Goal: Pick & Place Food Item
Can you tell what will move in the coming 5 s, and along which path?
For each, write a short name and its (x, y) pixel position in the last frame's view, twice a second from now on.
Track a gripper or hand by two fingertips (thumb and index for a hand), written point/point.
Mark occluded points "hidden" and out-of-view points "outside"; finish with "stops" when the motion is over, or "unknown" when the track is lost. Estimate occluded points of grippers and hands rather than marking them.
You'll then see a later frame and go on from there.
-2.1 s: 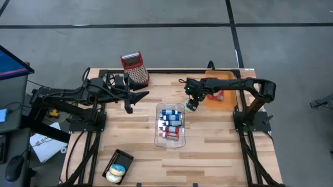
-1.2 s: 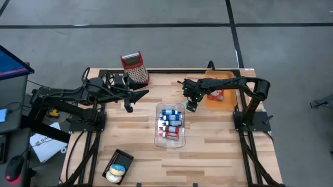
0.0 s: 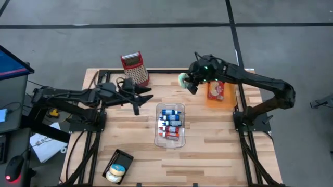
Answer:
green frosted donut: (184, 81) (174, 82) (170, 80) (167, 81) (167, 80) (167, 80) (166, 79) (157, 90) (141, 112) (123, 140) (124, 156)
robot's left gripper: (152, 89)/(154, 94) (165, 83)/(168, 90) (164, 79)/(167, 84) (164, 79)/(167, 84) (164, 80)/(166, 82) (165, 81)/(166, 82) (164, 80)/(165, 81) (161, 83)/(162, 84) (137, 112)/(138, 113) (120, 138)/(121, 138) (124, 156)/(125, 156)
robot's right gripper: (184, 79)/(185, 76) (174, 80)/(176, 76) (171, 78)/(173, 74) (168, 79)/(170, 75) (167, 80)/(169, 75) (167, 81)/(169, 76) (169, 82)/(172, 75) (172, 86)/(175, 79) (181, 99)/(184, 92) (189, 113)/(192, 106) (194, 115)/(198, 107)

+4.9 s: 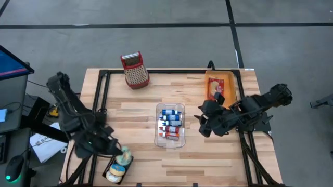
green frosted donut: (123, 156) (125, 158) (127, 159) (125, 157) (117, 152) (111, 154) (115, 155) (120, 153) (122, 153) (121, 155) (120, 156)
robot's left gripper: (121, 154)/(122, 154) (131, 154)/(132, 153) (129, 155)/(130, 155) (125, 157)/(125, 157) (112, 153)/(113, 154) (112, 149)/(112, 151) (115, 155)/(114, 157) (118, 151)/(117, 151) (120, 149)/(121, 149) (119, 153)/(121, 152) (117, 155)/(118, 155)

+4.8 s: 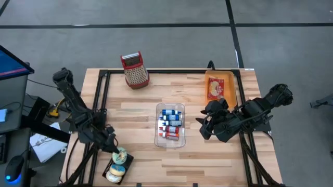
robot's left gripper: (117, 153)/(118, 153) (118, 156)/(120, 155) (117, 158)/(120, 158) (117, 160)/(119, 161) (124, 153)/(125, 153) (122, 155)/(122, 155) (123, 160)/(123, 160) (122, 159)/(122, 159) (145, 123)/(145, 123) (138, 111)/(138, 111) (129, 115)/(129, 115)

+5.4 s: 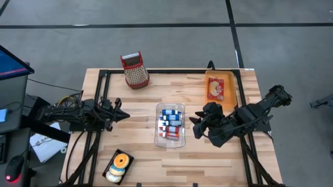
robot's right gripper: (190, 118)/(195, 113) (190, 116)/(195, 111) (175, 119)/(178, 111) (169, 113)/(168, 105) (200, 113)/(198, 105) (211, 117)/(209, 111) (212, 119)/(210, 114) stops

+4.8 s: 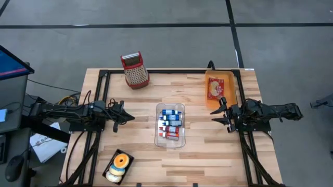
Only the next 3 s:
gloved human hand: outside (1, 169)/(6, 161) (1, 161)/(13, 151) (3, 164)/(13, 155) stops

